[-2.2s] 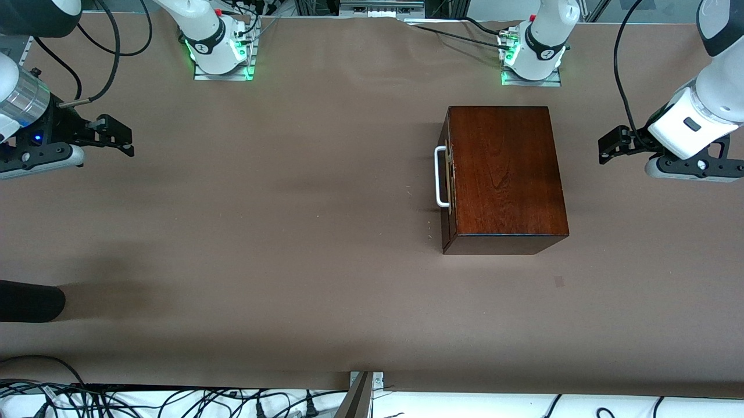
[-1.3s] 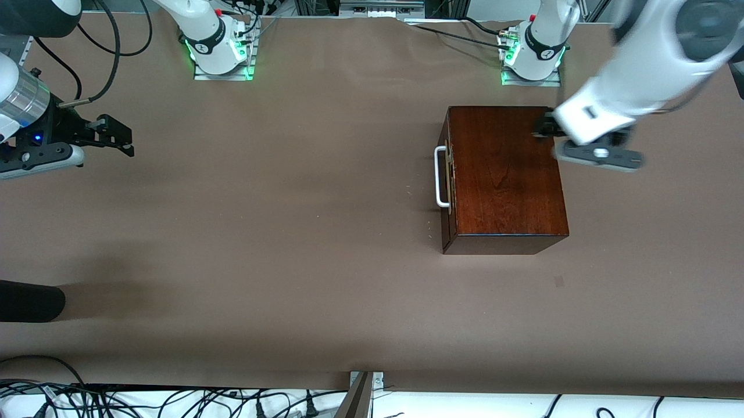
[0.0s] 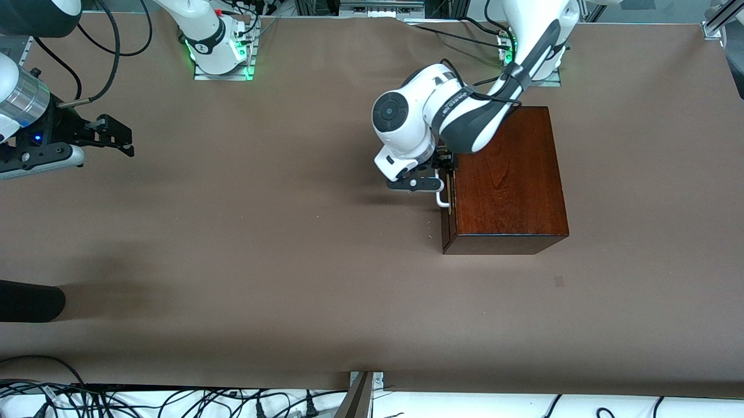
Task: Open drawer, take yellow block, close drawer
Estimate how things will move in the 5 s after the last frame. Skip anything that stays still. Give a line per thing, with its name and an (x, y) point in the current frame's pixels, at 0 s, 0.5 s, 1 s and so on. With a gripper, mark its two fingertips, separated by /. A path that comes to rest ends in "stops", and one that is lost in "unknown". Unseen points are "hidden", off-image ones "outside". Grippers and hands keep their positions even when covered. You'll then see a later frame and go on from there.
wooden drawer with white handle: (495, 178) (495, 178) (495, 178) (492, 178) (477, 178) (467, 178) (463, 178) stops
robot's left gripper: (415, 169)/(448, 169) (413, 172)/(445, 172) (411, 173)/(442, 173) (406, 176)/(438, 175) (390, 178)/(421, 176) (376, 179)/(407, 177) (372, 177)/(405, 175) (365, 177)/(398, 175) (417, 165)/(457, 158) (541, 167)/(588, 165) (605, 159)/(653, 161)
robot's right gripper: (87, 162)/(133, 153) (87, 162)/(133, 153) (87, 162)/(133, 153) (87, 162)/(133, 153) (87, 162)/(133, 153) (87, 162)/(133, 153) (87, 162)/(133, 153) (87, 162)/(133, 153) (87, 162)/(133, 153) (102, 162)/(148, 151) (197, 150)/(237, 128)

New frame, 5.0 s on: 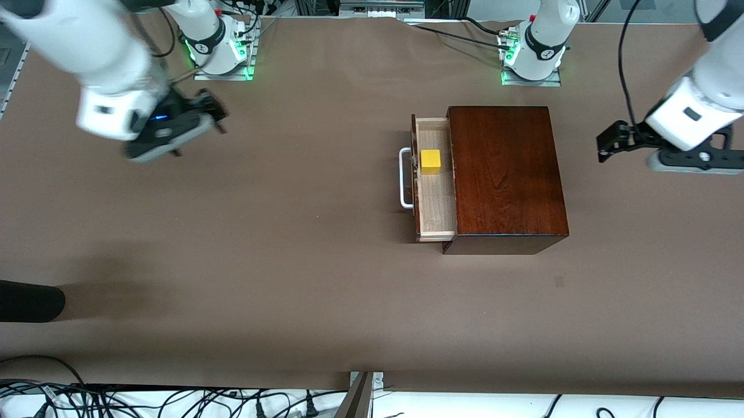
yellow block: (430, 161) (430, 161) (430, 161) (430, 161) (430, 161) (430, 161) (430, 160) (407, 167) (384, 175) (305, 196) (221, 219)
robot's left gripper: (602, 158)/(650, 160) (607, 158)/(654, 161) (606, 157)/(653, 159) (605, 157)/(652, 159) (605, 157)/(652, 159) (605, 157)/(652, 159) (605, 157)/(652, 159) (597, 152)/(643, 156) (574, 145)/(622, 153) (486, 115)/(526, 133) (392, 121)/(416, 150)
robot's right gripper: (186, 152)/(226, 131) (337, 137)/(359, 108) (422, 139)/(429, 111) (435, 157)/(434, 129) (434, 164)/(431, 137) (431, 169)/(427, 142) (429, 168)/(427, 152) (435, 161)/(434, 144) (382, 181)/(388, 161) (245, 239)/(264, 220) (162, 242)/(184, 230)

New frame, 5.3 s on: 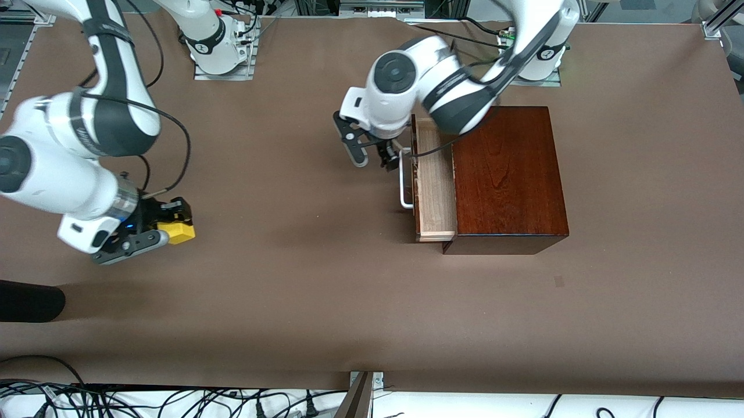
wooden drawer with white handle: (460, 178) (463, 178) (475, 178) (490, 178) stops
yellow block: (178, 231) (205, 223) (224, 218) (230, 216) stops
robot's left gripper: (370, 135)/(385, 164) (386, 154)/(389, 185) (412, 158)/(413, 190) (427, 157)/(428, 188) (431, 156)/(433, 188) (452, 146)/(471, 179) (551, 157)/(591, 185) (595, 167)/(642, 177) (604, 158)/(651, 160) stops
robot's right gripper: (170, 228)/(192, 221) (199, 224)/(218, 222) (221, 213)/(239, 212) (224, 213)/(241, 213) (218, 217)/(242, 216) (186, 222)/(220, 219) (143, 174)/(184, 168) (115, 152)/(160, 146) (113, 149)/(157, 143) (106, 150)/(152, 145) (103, 148)/(150, 142)

